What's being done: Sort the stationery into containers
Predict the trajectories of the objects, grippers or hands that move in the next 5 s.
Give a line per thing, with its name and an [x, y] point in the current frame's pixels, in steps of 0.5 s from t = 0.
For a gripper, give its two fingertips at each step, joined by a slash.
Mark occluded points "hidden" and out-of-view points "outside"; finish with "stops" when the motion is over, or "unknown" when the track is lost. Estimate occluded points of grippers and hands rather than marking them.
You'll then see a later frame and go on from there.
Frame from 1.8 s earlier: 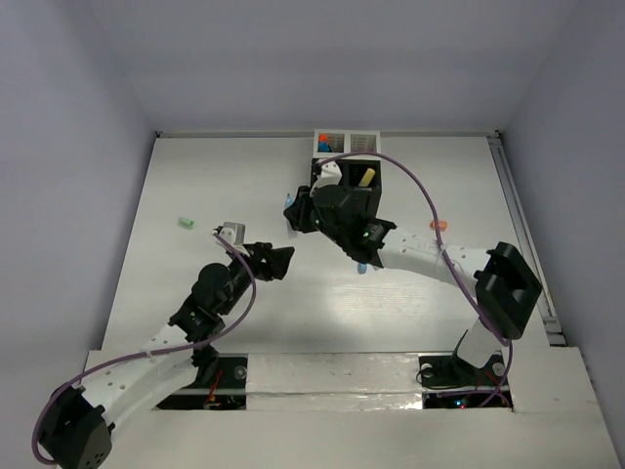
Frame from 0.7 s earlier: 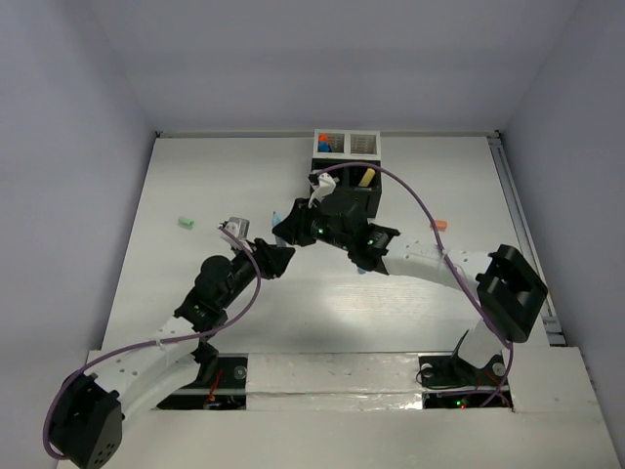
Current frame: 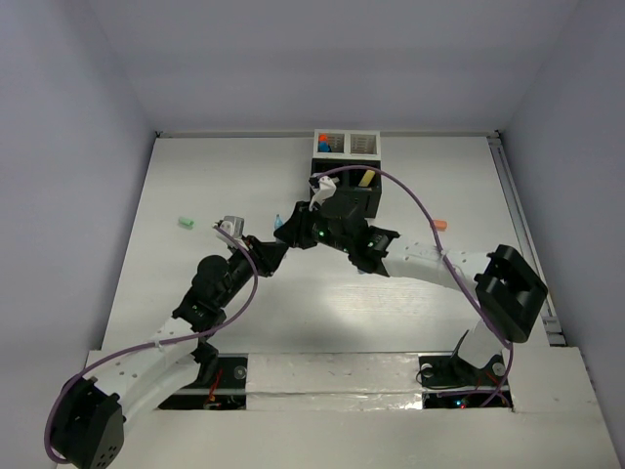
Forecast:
blue highlighter: [281, 236] [287, 237] [290, 238] [292, 239] [292, 240] [292, 240] [292, 240] [292, 240] [292, 240] [294, 242] [300, 243]
blue highlighter cap: [362, 265] [362, 265] [362, 265] [362, 265] [354, 265] [348, 265] [344, 263] [340, 259] [341, 258] hidden [318, 190]
robot's left gripper: [283, 244]/[286, 244] [289, 244]/[292, 245] [292, 246]/[295, 248] [293, 247]/[295, 249] [293, 248]/[296, 249] [293, 248]/[296, 249] [293, 248]/[296, 250] [293, 248]/[296, 249] [293, 248]/[296, 249] [293, 248]/[296, 249] [304, 252]/[306, 253]
robot's right gripper: [274, 233]/[279, 232] [281, 224]/[297, 220] [355, 244]/[356, 244] [356, 266]/[369, 267] [330, 260]/[343, 258] [326, 250]/[345, 246] [328, 277]/[351, 275] [326, 263]/[348, 262] [334, 257]/[348, 256] [339, 257]/[343, 257] [321, 202]/[325, 201]

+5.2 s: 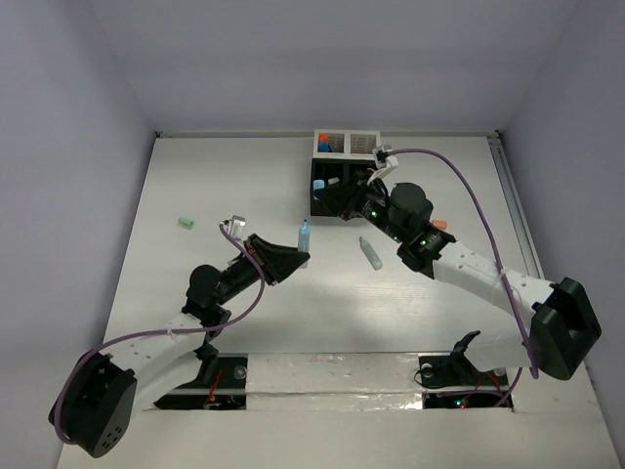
blue highlighter cap: [318, 190] [310, 192] [306, 201] [307, 202] [307, 203] [307, 205] [309, 207] [310, 210] [312, 215] [313, 221] [316, 221]
robot's left gripper: [307, 250]/[308, 252] [309, 249]/[310, 251] [310, 244]/[311, 245] [311, 244]/[312, 245] [311, 244]/[312, 246] [311, 244]/[312, 246] [310, 241]/[311, 242] [318, 243]/[319, 244] [318, 250]/[318, 251] stops
robot's right gripper: [315, 190]/[318, 189] [305, 194]/[307, 193] [300, 205]/[302, 204] [301, 205]/[303, 204] [302, 205]/[304, 204] [302, 206]/[304, 205] [303, 210]/[305, 209] [306, 213]/[307, 211] [307, 221]/[308, 219] [308, 228]/[309, 225] [310, 229]/[311, 227]

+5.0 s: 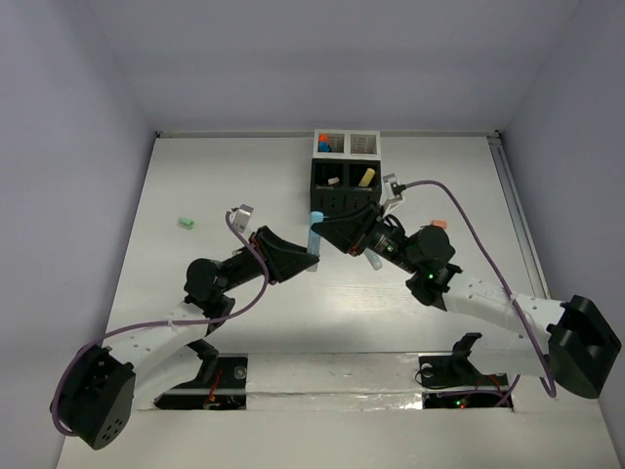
blue highlighter: [313, 247] [317, 249] [320, 247] [320, 242] [313, 237] [336, 187] [365, 157] [364, 169] [358, 185] stops
blue highlighter cap: [316, 221] [319, 223] [321, 221] [329, 216] [319, 211] [340, 165] [370, 136] [366, 151] [356, 179] stops
robot's left gripper: [317, 251]/[317, 253] [320, 252]/[321, 254] [324, 250]/[325, 253] [323, 243]/[323, 246] [305, 242]/[307, 249] [272, 243]/[283, 262] [270, 244]/[289, 256] [264, 240]/[285, 248] [243, 218]/[263, 211] [192, 227]/[208, 209] [177, 227]/[190, 207]
robot's right gripper: [310, 229]/[311, 227] [310, 232]/[311, 230] [314, 233]/[315, 232] [321, 228]/[322, 226] [304, 225]/[307, 224] [342, 164]/[346, 165] [365, 134]/[370, 135] [366, 152]/[370, 152] [359, 141]/[381, 142] [354, 169]/[354, 169] [343, 188]/[346, 187]

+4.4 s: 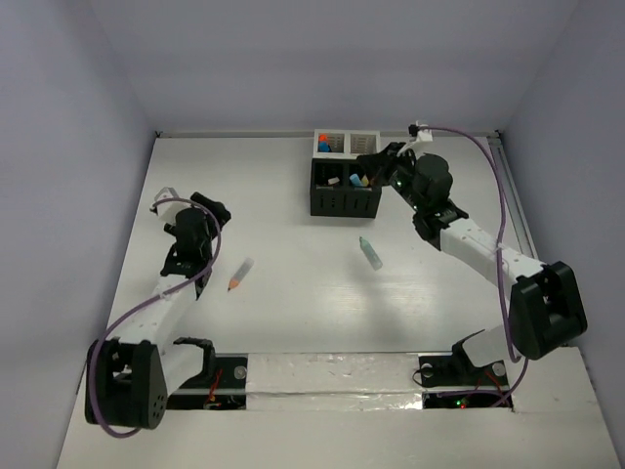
green highlighter: [370, 253] [370, 253] [370, 253] [370, 253] [370, 253] [370, 253] [370, 253] [366, 242] [330, 248] hidden hidden
green highlighter cap: hidden hidden hidden [186, 223] [190, 221] [242, 214] [288, 214] [296, 216] [298, 219] [293, 216] [290, 214]
robot's left gripper: [203, 220]/[219, 205] [177, 228]/[191, 206] [179, 223]/[188, 209] [181, 223]/[186, 215] [184, 218]/[187, 214] [242, 183]/[245, 181] [285, 209]/[289, 207] [294, 207]/[297, 207] [296, 210]/[300, 210] [289, 206]/[293, 205] [287, 205]/[291, 204]
robot's right gripper: [357, 157]/[357, 157] [344, 186]/[347, 185] [342, 193]/[345, 191] [342, 195]/[346, 194] [347, 192]/[355, 188] [356, 207]/[360, 206] [373, 260]/[385, 259] [369, 251]/[371, 251] [358, 263]/[358, 263] [329, 262]/[344, 260] [326, 252]/[336, 251]

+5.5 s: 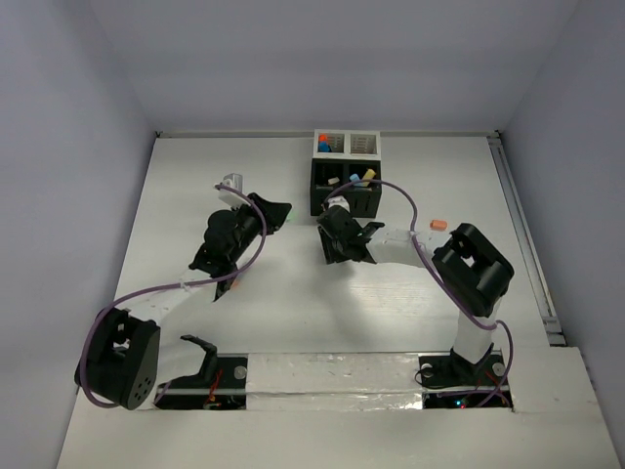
green highlighter: hidden hidden [304, 257] [290, 248] [282, 242] [282, 242] [284, 240] [286, 236] [290, 234] [302, 229] [306, 226]
green highlighter cap: [288, 214] [286, 219] [274, 226] [272, 221] [271, 218] [272, 219] [277, 220] [279, 219] [283, 217] [295, 214] [299, 212]
robot's left gripper: [285, 205]/[288, 204] [284, 210]/[287, 209] [270, 217]/[273, 216] [265, 211]/[267, 210] [266, 209]/[269, 208] [267, 210]/[269, 209] [271, 213]/[274, 211] [274, 211]/[277, 210] [279, 209]/[281, 208] [292, 207]/[294, 206] [297, 210]/[299, 209]
robot's right gripper: [330, 255]/[342, 252] [338, 259]/[344, 257] [306, 265]/[311, 261] [285, 253]/[291, 250] [284, 251]/[289, 248] [284, 251]/[289, 247] [285, 248]/[291, 245] [287, 242]/[293, 239] [290, 239]/[297, 236] [303, 235]/[309, 232] [310, 237]/[315, 233]

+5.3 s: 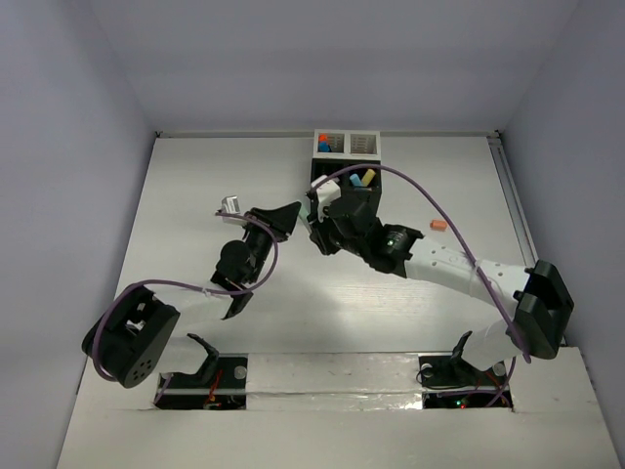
green highlighter: [309, 225] [303, 224] [309, 224] [331, 215] [359, 187] [367, 169] [364, 178] stops
green highlighter cap: [302, 211] [296, 210] [302, 210] [326, 198] [358, 169] [369, 150] hidden [359, 171] stops
robot's left gripper: [297, 205]/[300, 204] [291, 204]/[294, 203] [296, 204]/[298, 202] [320, 208]/[323, 207] [357, 159]/[361, 159] [367, 141]/[372, 141] [360, 155]/[365, 156] [340, 139]/[365, 144] [279, 193]/[302, 196] [237, 225]/[261, 224] [249, 233]/[272, 234]
robot's right gripper: [308, 235]/[313, 230] [302, 232]/[308, 228] [307, 233]/[313, 228] [323, 216]/[342, 205] [380, 242]/[380, 242] [387, 254]/[387, 254] [382, 258]/[384, 257] [368, 258]/[380, 257] [333, 257]/[353, 252] [298, 254]/[315, 250] [426, 207]/[449, 220]

